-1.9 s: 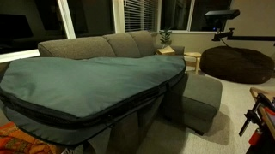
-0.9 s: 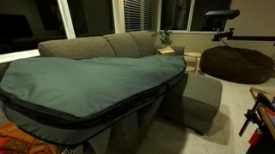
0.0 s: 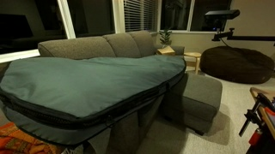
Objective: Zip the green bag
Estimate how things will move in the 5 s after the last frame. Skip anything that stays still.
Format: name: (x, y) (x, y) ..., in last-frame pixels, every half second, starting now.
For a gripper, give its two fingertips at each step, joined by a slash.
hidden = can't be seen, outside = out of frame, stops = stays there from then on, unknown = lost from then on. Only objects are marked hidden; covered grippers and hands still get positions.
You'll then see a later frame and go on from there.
black robot gripper: outside outside (161, 40)/(169, 43) (157, 66)/(167, 63) (153, 88)/(163, 81) (150, 102)/(161, 91) (148, 112)/(160, 99) (146, 122)/(157, 106) (140, 131)/(153, 114) (134, 138)/(148, 119) (128, 138)/(142, 119)

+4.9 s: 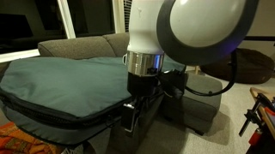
black robot gripper: (129, 136)/(144, 117) (124, 143)/(139, 123) (115, 147)/(131, 127) (111, 143)/(127, 124) (108, 138)/(124, 120) (106, 139)/(122, 122) (105, 140)/(120, 123) (104, 137)/(119, 122) (107, 134)/(116, 124) (109, 131)/(113, 127) (110, 129)/(112, 127)

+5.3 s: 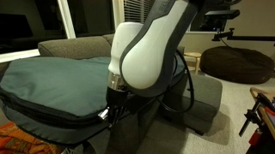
black zipper pull: hidden hidden (113, 119) (120, 116) (125, 113) (128, 112) (133, 109) (138, 105) (141, 103) (143, 102) (144, 102)
black robot gripper: (110, 127)/(112, 125) (111, 125)/(113, 123) (114, 123)/(116, 121) (121, 120)/(123, 118) (127, 117)/(129, 116) (129, 116)/(131, 114) (133, 112)/(136, 111) (138, 108)/(141, 107) (141, 106)/(144, 105) (144, 105)/(146, 104) (145, 105)/(147, 104)

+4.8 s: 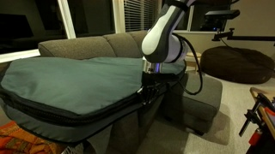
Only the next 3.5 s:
black zipper pull: (143, 102) (147, 101) (153, 100) (156, 99) (156, 99) (157, 98) stops
black robot gripper: (144, 105)/(146, 104) (148, 104)/(150, 103) (154, 103)/(156, 102) (156, 102)/(158, 101) (156, 102)/(158, 101) (158, 101)/(160, 100) (160, 100)/(162, 98) (158, 101)/(164, 96)

